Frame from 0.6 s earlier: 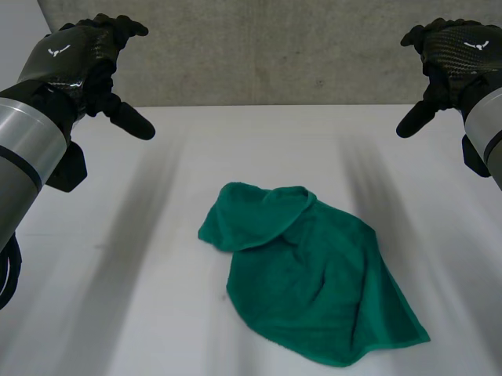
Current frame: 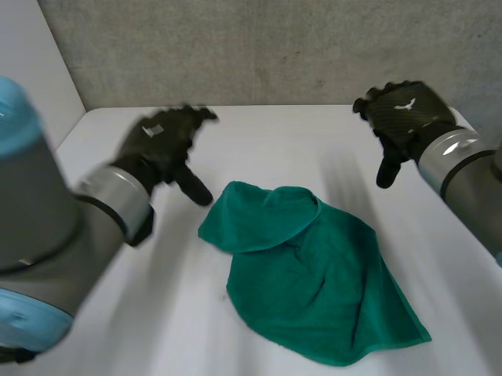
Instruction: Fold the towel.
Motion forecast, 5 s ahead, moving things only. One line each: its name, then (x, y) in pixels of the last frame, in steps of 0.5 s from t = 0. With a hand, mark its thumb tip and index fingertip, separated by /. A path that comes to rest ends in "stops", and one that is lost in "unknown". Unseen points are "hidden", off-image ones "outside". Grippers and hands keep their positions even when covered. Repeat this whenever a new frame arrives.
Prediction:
green towel: (309, 271) (311, 271) (313, 271) (319, 238) (336, 115) (327, 187) (306, 215) (273, 150) (281, 174) (286, 184) (279, 123)
left robot hand: (207, 201)/(216, 117) (211, 195)/(217, 138) (214, 188)/(219, 158) (217, 188)/(220, 175) outside (212, 200)/(220, 125) (256, 244)/(263, 200) (214, 135)/(213, 117) (250, 257)/(248, 218) (192, 211)/(187, 152) outside
right robot hand: (383, 183)/(355, 109) (357, 198)/(328, 133) (332, 212)/(300, 156) (304, 235)/(267, 185) outside (301, 96)/(291, 86) (269, 125)/(257, 117) (328, 50)/(320, 35) (287, 44)/(279, 25) (288, 74)/(277, 54) outside

